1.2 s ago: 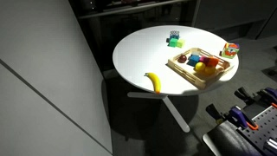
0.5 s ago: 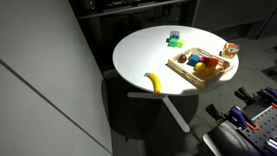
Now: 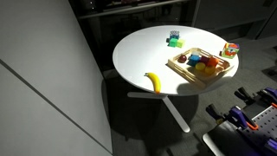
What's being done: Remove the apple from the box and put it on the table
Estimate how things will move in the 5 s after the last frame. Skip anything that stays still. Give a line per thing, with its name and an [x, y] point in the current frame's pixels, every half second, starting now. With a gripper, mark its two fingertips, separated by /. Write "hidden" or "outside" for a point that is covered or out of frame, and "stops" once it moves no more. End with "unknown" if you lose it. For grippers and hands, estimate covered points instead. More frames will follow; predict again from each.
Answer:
orange-yellow round fruit: [210, 70] [210, 70] [210, 70] [210, 70] [210, 70] [210, 70] [210, 70] [210, 70] [210, 70] [210, 70] [214, 66]
black two-finger gripper: [265, 6]/[274, 4] [252, 22]/[262, 19] [237, 34]/[248, 32] [233, 38]/[244, 35] [233, 39]/[244, 36] [226, 50]/[237, 45] [219, 58]/[230, 53] [212, 64]/[223, 59] [209, 69]/[220, 63] [207, 72]/[217, 66] [210, 68]/[219, 63]

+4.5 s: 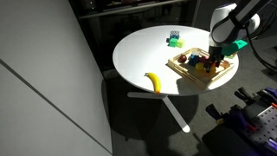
orange-yellow round fruit: [210, 70] [213, 66] [217, 62] [221, 57] [223, 54] [222, 53] [222, 53] [220, 55] stops
black two-finger gripper: [207, 72]/[217, 66] [210, 68]/[219, 63] [213, 64]/[221, 60] [216, 60]/[225, 56] [218, 56]/[228, 53] [218, 55]/[228, 52] [217, 54]/[228, 52] [215, 54]/[229, 52] [213, 54]/[228, 52] [211, 55]/[225, 53] [214, 53]/[227, 50]

